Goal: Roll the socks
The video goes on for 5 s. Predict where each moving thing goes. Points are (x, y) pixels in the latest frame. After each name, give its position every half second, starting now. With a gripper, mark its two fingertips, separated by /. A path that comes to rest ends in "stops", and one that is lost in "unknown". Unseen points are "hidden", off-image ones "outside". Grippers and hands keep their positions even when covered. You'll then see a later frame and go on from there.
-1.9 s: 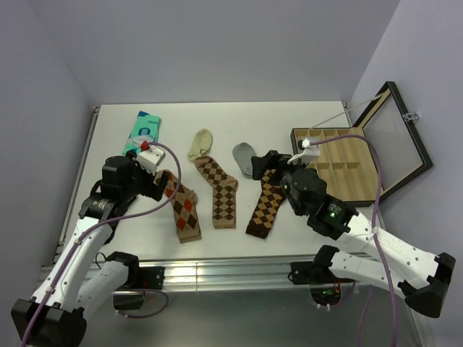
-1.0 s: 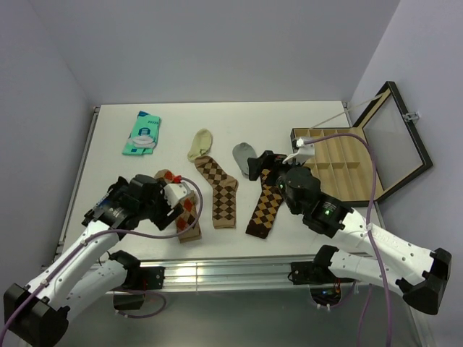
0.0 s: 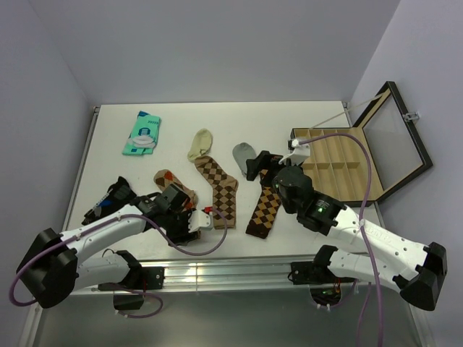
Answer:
tan sock with red argyle diamonds: (182, 205) (181, 200) (180, 197) (176, 197) (175, 199) (174, 199) (174, 198) (175, 198) (178, 198) (178, 195) (177, 191)
robot's left gripper: (187, 231)/(187, 244) (191, 228)/(191, 239) (191, 226)/(191, 227) (176, 225)/(176, 226) (172, 228)/(172, 229) (173, 226)/(173, 226) (173, 225)/(173, 226) (173, 223)/(173, 225) (168, 205)/(171, 214) (158, 191)/(164, 205) (168, 201)/(171, 220)
robot's right gripper: (248, 160)/(272, 163) (249, 160)/(273, 163) (249, 160)/(272, 163) (224, 183)/(243, 176) (190, 220)/(202, 208) (174, 228)/(186, 215) (172, 228)/(182, 217) (175, 222)/(175, 222) (176, 218)/(176, 218) (184, 219)/(184, 219) (181, 218)/(181, 218)

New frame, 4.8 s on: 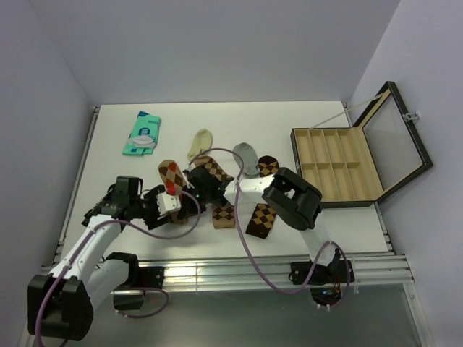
tan sock with red argyle diamonds: (177, 192) (178, 190) (178, 189) (179, 189) (180, 187) (181, 188) (182, 191) (182, 193) (179, 199) (177, 201) (177, 203)
robot's left gripper: (164, 200)/(169, 218) (171, 203)/(173, 221) (174, 205)/(175, 224) (178, 207)/(178, 226) (179, 209)/(180, 218) (181, 215)/(181, 215) (182, 214)/(182, 214) (181, 216)/(181, 216) (179, 222)/(179, 222) (177, 226)/(177, 226) (177, 227)/(177, 227)
robot's right gripper: (180, 217)/(180, 217) (182, 218)/(182, 218) (182, 218)/(182, 218) (182, 217)/(182, 217) (183, 214)/(184, 214) (187, 210)/(195, 213) (217, 196)/(226, 199) (205, 206)/(213, 203) (181, 219)/(191, 210) (180, 229)/(189, 218) (178, 227)/(180, 225)

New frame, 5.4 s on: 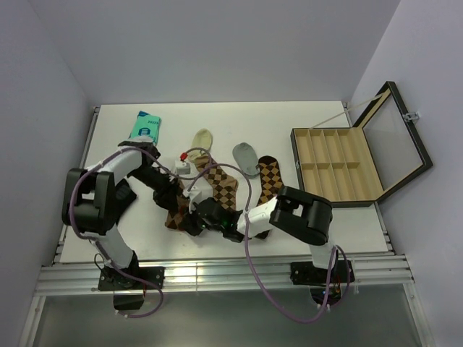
tan sock with red argyle diamonds: (178, 202) (180, 197) (182, 194) (183, 193) (183, 193) (184, 194) (185, 198) (184, 204) (181, 209) stops
robot's left gripper: (178, 207)/(178, 212) (166, 188)/(169, 197) (174, 200)/(176, 214) (182, 205)/(183, 220) (184, 211)/(184, 224) (187, 215)/(187, 216) (187, 220)/(187, 220) (183, 222)/(183, 222) (181, 228)/(181, 228) stops
robot's right gripper: (180, 224)/(181, 223) (185, 213)/(185, 213) (188, 215)/(189, 215) (188, 216)/(189, 216) (188, 215)/(189, 216) (189, 213)/(192, 215) (213, 203)/(222, 207) (211, 209)/(221, 205) (189, 228)/(199, 218) (181, 234)/(190, 222) (184, 231)/(186, 229)

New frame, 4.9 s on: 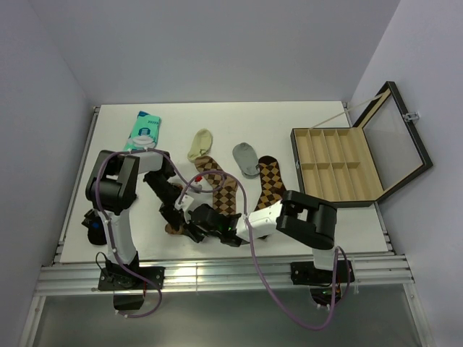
tan sock with red argyle diamonds: (179, 210) (179, 208) (180, 207) (184, 201) (185, 201) (185, 201) (186, 201) (187, 202) (189, 205) (186, 209) (183, 214)
robot's left gripper: (180, 229)/(180, 229) (182, 215)/(183, 220) (173, 191)/(176, 196) (160, 185)/(165, 194) (179, 201)/(182, 216) (184, 209)/(185, 225) (187, 211)/(187, 225) (191, 216)/(191, 216) (192, 221)/(192, 221) (186, 224)/(186, 224) (182, 231)/(182, 231)
robot's right gripper: (184, 231)/(186, 229) (184, 230)/(186, 228) (185, 232)/(187, 230) (192, 220)/(194, 219) (191, 221)/(193, 221) (191, 220)/(193, 220) (192, 220)/(194, 220) (195, 216)/(204, 217) (220, 200)/(231, 201) (204, 220)/(215, 212) (190, 230)/(200, 218)

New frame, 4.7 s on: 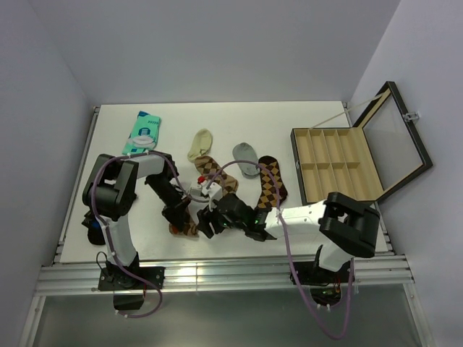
robot's left gripper: (183, 230)/(183, 230) (182, 231)/(182, 231) (182, 231)/(182, 231) (181, 232)/(181, 232) (181, 233)/(181, 233) (180, 230)/(180, 231) (182, 215)/(182, 218) (172, 197)/(173, 201) (165, 188)/(167, 196) (172, 203)/(174, 219) (185, 215)/(184, 230)
robot's right gripper: (197, 226)/(208, 215) (187, 233)/(197, 220) (186, 233)/(195, 219) (177, 236)/(186, 222) (176, 235)/(183, 224) (180, 232)/(181, 230) (182, 227)/(184, 224) (184, 228)/(186, 225) (185, 226)/(188, 224) (187, 226)/(190, 225) (188, 227)/(191, 226)

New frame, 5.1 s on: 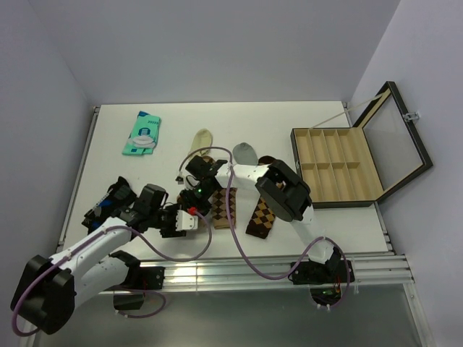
tan sock with red argyle diamonds: (191, 214) (192, 213) (193, 213) (194, 213) (189, 217) (183, 219) (182, 217) (182, 216) (183, 215) stops
robot's left gripper: (185, 216)/(184, 230) (187, 216)/(187, 229) (189, 217)/(189, 226) (191, 217)/(191, 225) (185, 221)/(184, 226) (180, 223)/(178, 226) (179, 225)/(178, 228) (179, 225)/(178, 228) (180, 219)/(179, 222) (177, 209)/(177, 213) (167, 207)/(168, 211)
robot's right gripper: (188, 227)/(191, 226) (189, 227)/(192, 226) (189, 225)/(195, 224) (201, 218)/(214, 216) (215, 210)/(229, 207) (192, 229)/(203, 216) (178, 237)/(187, 221) (180, 231)/(187, 220) (184, 225)/(186, 222) (188, 224)/(190, 221) (189, 226)/(191, 223)

